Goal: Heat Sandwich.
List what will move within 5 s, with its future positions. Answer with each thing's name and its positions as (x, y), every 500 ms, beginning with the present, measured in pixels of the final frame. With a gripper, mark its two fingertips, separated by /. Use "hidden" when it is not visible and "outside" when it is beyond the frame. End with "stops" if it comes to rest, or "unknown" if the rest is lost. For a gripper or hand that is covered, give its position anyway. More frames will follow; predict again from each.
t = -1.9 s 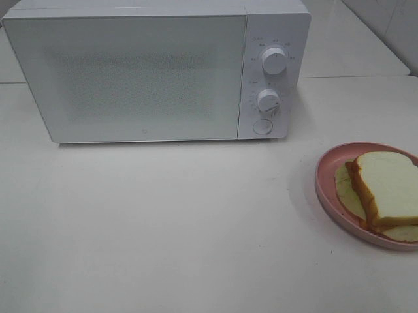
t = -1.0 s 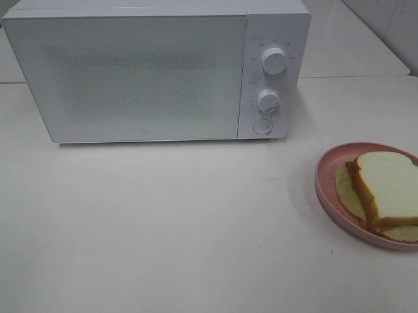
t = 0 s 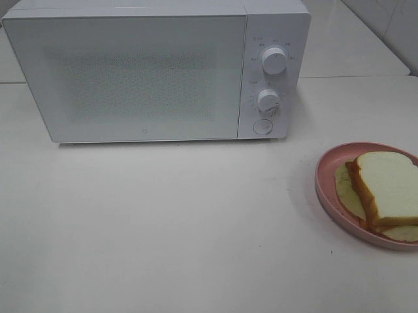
black robot gripper: outside outside outside outside outside outside outside outside (346, 40)/(353, 39) (317, 74)/(322, 74) (288, 107)/(291, 109)

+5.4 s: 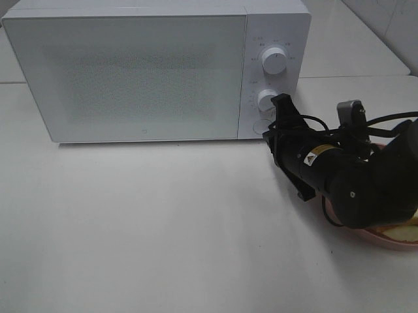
white microwave door: (134, 78) (134, 78) (134, 78) (134, 82) (129, 89) (108, 109) (87, 128) (78, 136) stops
black robot gripper: (265, 134)/(266, 138) (263, 130)/(265, 134) (263, 127)/(264, 131) (260, 126)/(261, 130) (257, 125)/(258, 129) (256, 125)/(258, 129) (256, 124)/(257, 128) (256, 124)/(258, 128) (255, 124)/(259, 127) (255, 124)/(260, 127) (293, 137)/(302, 138)

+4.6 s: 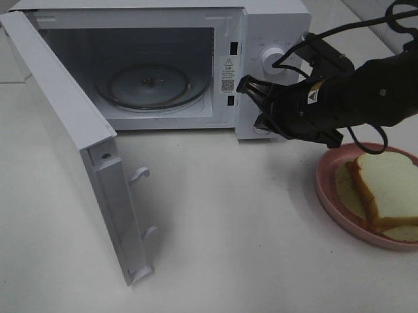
pink plate with sandwich: (381, 195) (381, 195) (381, 195) (381, 195) (381, 195) (381, 195) (381, 195) (382, 194) (383, 195) (383, 196) (397, 193)
black robot gripper: (255, 124)/(260, 127) (302, 140)/(313, 141) (315, 127)/(368, 121) (315, 135)/(370, 129) (303, 156)/(349, 153) (300, 175)/(341, 174) (299, 191)/(337, 189) (307, 202)/(333, 200) (316, 204)/(330, 201) (317, 203)/(329, 200) (334, 196)/(342, 190)

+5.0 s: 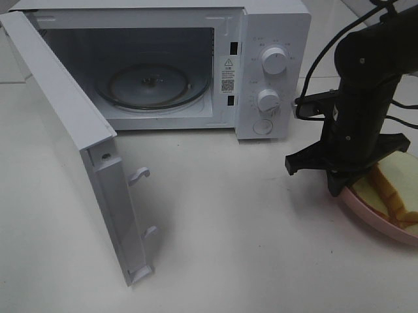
pink plate with sandwich: (397, 193) (413, 171) (406, 162) (396, 165) (345, 170) (291, 162) (242, 156) (200, 130) (160, 113) (140, 101) (135, 89)
black robot gripper: (334, 196)/(342, 190) (361, 178)/(368, 171) (363, 189)/(372, 181) (380, 205)/(387, 197) (365, 215)/(369, 206) (329, 203)/(331, 193) (289, 192)/(291, 183) (244, 161)/(246, 153) (200, 142)/(202, 134) (176, 127)/(178, 120) (169, 114)/(171, 107)

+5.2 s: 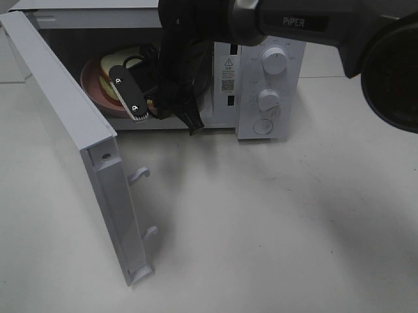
pink plate with sandwich: (133, 84) (144, 73) (148, 76) (150, 79) stops
black robot gripper: (166, 108)/(168, 100) (175, 95)/(177, 88) (173, 100)/(174, 89) (178, 111)/(180, 96) (187, 123)/(192, 104) (196, 132)/(211, 115) (230, 128)/(249, 114) (300, 114)/(324, 107) outside outside outside

